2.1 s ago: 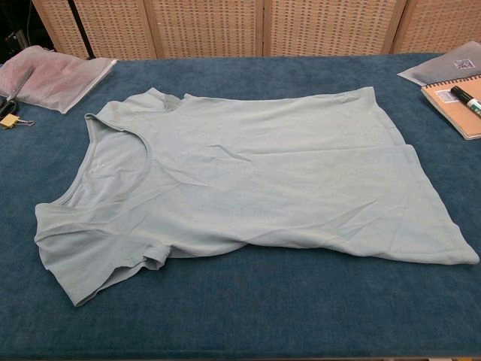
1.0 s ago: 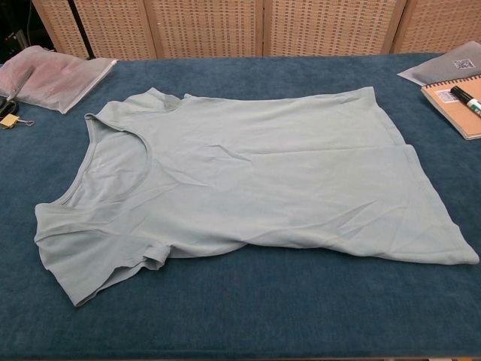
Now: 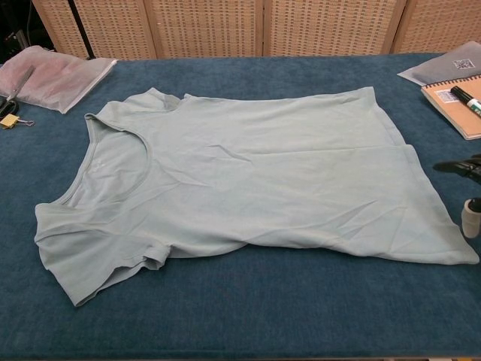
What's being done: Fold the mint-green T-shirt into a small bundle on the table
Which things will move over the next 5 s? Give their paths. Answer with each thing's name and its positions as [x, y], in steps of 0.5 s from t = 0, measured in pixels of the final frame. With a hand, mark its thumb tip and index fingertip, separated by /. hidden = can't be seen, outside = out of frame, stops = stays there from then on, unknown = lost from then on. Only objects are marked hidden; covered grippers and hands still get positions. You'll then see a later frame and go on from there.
left robot hand: outside outside outside outside outside outside [14, 285]/[44, 248] [48, 282]/[66, 253] [64, 275]/[77, 255] [71, 267]/[80, 258] [68, 265]/[74, 259]
right robot hand: [479, 266]/[470, 235] [475, 263]/[458, 239] [461, 256]/[451, 243] [455, 248]/[451, 241] [457, 241]/[457, 236] [459, 237]/[460, 232] [460, 234]/[462, 229] [462, 233]/[463, 229] [463, 231]/[465, 227] stops

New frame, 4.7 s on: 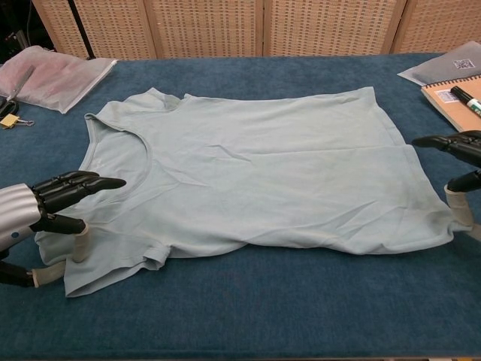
mint-green T-shirt: [244, 179] [243, 179] [241, 192] [238, 210] [235, 237] [234, 259] [232, 259] [230, 233] [222, 214] [218, 207] [216, 202]
left robot hand: [71, 265]/[78, 259] [66, 265]/[71, 258] [32, 285]/[38, 278] [5, 314]/[9, 306] [0, 347]/[0, 343] outside [0, 357]/[0, 350] [0, 234]/[0, 225] [37, 158]/[44, 150] [64, 141]/[71, 134] [79, 136]/[84, 130]
right robot hand: [464, 229]/[466, 224] [461, 229]/[464, 224] [473, 259]/[474, 253] [479, 297]/[479, 290] [479, 339]/[479, 335] [479, 359]/[479, 359] [479, 352]/[479, 346] [479, 214]/[479, 207] [442, 153]/[444, 146] [410, 146]/[413, 140] [391, 147]/[394, 142]

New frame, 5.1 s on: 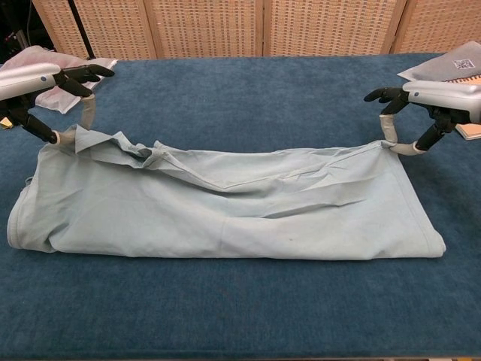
left robot hand: [80, 135]/[85, 129] [84, 135]/[89, 129] [87, 136]/[91, 130] [87, 136]/[91, 130] [82, 143]/[88, 133] [75, 148]/[91, 105] [57, 148]/[90, 80] [24, 149]/[81, 91] [17, 162]/[90, 125] [23, 175]/[96, 148] [27, 185]/[93, 158]
right robot hand: [390, 147]/[392, 142] [383, 146]/[386, 141] [399, 152]/[368, 97] [455, 114]/[421, 44] outside outside outside outside outside outside outside

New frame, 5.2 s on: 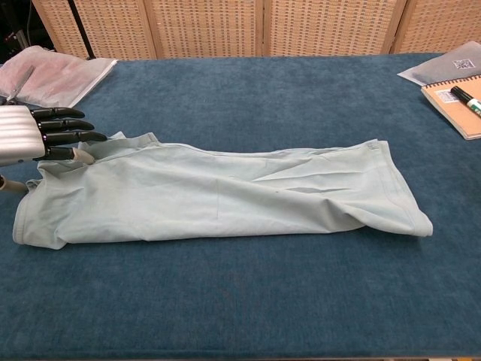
mint-green T-shirt: [214, 193] [214, 193] [214, 193] [211, 193] [187, 191] [120, 190] [65, 190] [53, 190] [60, 184] [95, 167] [114, 169]
left robot hand: [30, 189]/[92, 162] [39, 187]/[86, 170] [43, 184]/[72, 173] [42, 180]/[55, 173] [19, 175]/[29, 170] [0, 173]/[0, 168] outside outside outside [12, 71]/[16, 61] [74, 91]/[96, 85]

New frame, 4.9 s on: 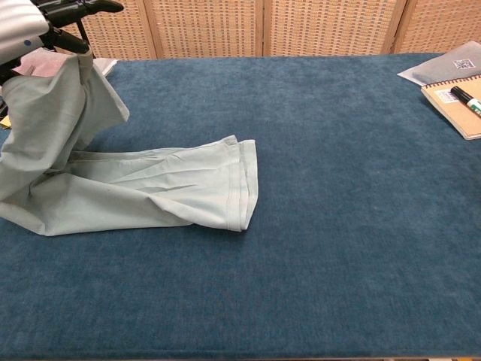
mint-green T-shirt: [107, 167] [138, 176] [146, 180] [149, 182] stops
left robot hand: [59, 86]/[81, 80] [135, 111]/[156, 104] [173, 136]/[190, 131] [197, 142]/[229, 122] [192, 148]/[246, 82] [167, 137]/[214, 72] [154, 165]/[165, 147] [161, 173]/[170, 159] [170, 170]/[162, 159] [175, 161]/[162, 159] [189, 174]/[177, 172]

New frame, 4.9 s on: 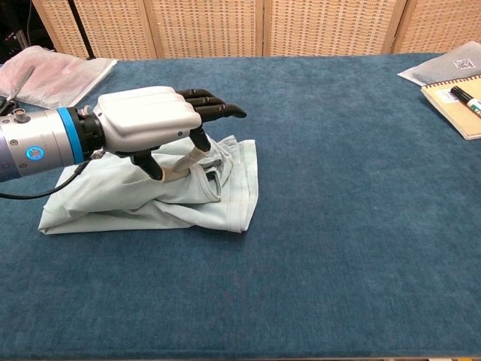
left robot hand: [187, 171]/[175, 169] [198, 186]/[186, 183] [201, 202]/[190, 199] [205, 209]/[196, 206] [181, 207]/[253, 145] [155, 162]/[214, 83] [166, 164]/[216, 88] [189, 175]/[236, 100] [204, 176]/[254, 105] [218, 178]/[272, 109] [222, 179]/[275, 110]

